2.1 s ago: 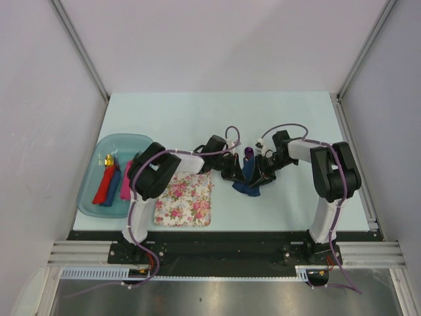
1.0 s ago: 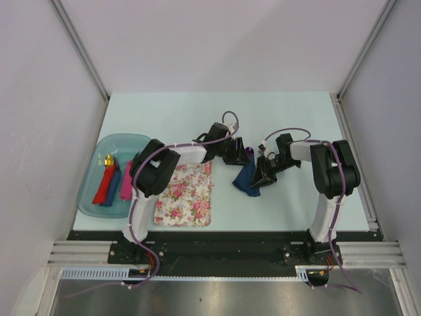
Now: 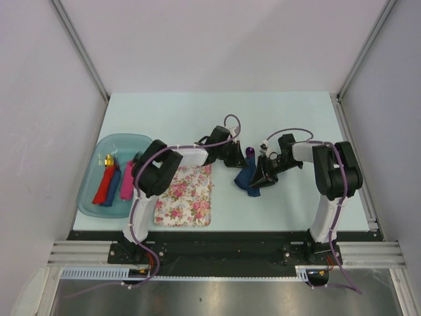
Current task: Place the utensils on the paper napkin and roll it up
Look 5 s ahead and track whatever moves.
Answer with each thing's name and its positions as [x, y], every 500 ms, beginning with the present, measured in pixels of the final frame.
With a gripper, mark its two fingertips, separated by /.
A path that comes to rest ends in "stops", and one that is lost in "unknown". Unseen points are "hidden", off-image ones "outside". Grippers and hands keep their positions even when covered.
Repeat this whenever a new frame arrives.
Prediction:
blue napkin roll with purple spoon: [248, 175] [251, 172] [251, 158] [248, 149] [239, 158] [233, 167] [231, 171] [233, 163] [235, 147] [236, 141] [236, 141]
robot's left gripper: [248, 167]/[248, 167] [250, 164]/[250, 164] [256, 153]/[256, 153] [250, 135]/[250, 135] [243, 144]/[243, 144] [239, 159]/[239, 159] [236, 165]/[236, 165] [234, 152]/[232, 162] [210, 136]/[220, 154] [217, 143]/[217, 143] [216, 143]/[216, 143]
robot's right gripper: [250, 185]/[253, 187] [260, 168]/[270, 173] [265, 152]/[274, 153] [264, 157]/[276, 143] [247, 160]/[254, 139] [238, 165]/[239, 149] [230, 172]/[230, 160] [230, 161]/[230, 161] [232, 139]/[233, 139] stops

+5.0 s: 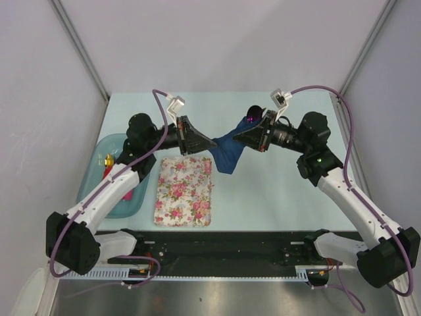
blue napkin roll with purple spoon: [236, 142] [236, 140] [236, 139] [236, 138] [236, 135] [234, 132] [233, 131] [210, 126] [168, 135] [139, 157] [134, 171]
robot's left gripper: [216, 143]/[216, 143] [211, 136]/[212, 137] [187, 118]/[201, 129] [223, 136]/[235, 148] [231, 139]/[237, 146] [234, 139]/[235, 142] [234, 142]/[234, 142] [212, 134]/[212, 135] [165, 144]/[165, 144] [139, 165]/[139, 165] [136, 178]/[136, 177]
robot's right gripper: [233, 136]/[233, 136] [232, 138]/[232, 138] [239, 129]/[239, 129] [234, 131]/[235, 131] [233, 128]/[233, 128] [230, 125]/[230, 125] [227, 125]/[227, 125] [223, 134]/[230, 125] [225, 141]/[235, 132] [224, 144]/[234, 135] [224, 145]/[234, 137]

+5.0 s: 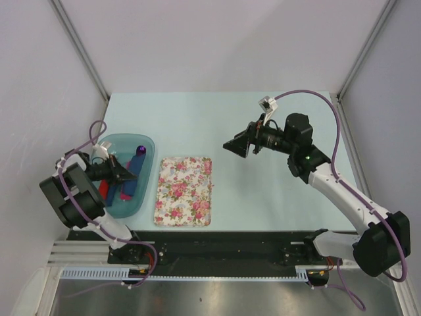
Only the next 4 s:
blue napkin roll with purple spoon: [134, 171] [129, 173] [124, 175] [122, 176] stops
robot's left gripper: [136, 178]/[136, 178] [130, 175]/[130, 175] [124, 181]/[124, 180] [123, 181]/[124, 181] [120, 183]/[122, 180] [114, 182]/[119, 179] [105, 179]/[117, 174] [101, 160]/[120, 156] [151, 141]/[172, 146]
robot's right gripper: [224, 145]/[234, 137] [224, 145]/[234, 138] [224, 147]/[234, 140] [223, 147]/[233, 141] [223, 147]/[233, 141] [223, 147]/[233, 141] [223, 147]/[233, 142] [233, 140]/[244, 136] [265, 142]/[281, 141]

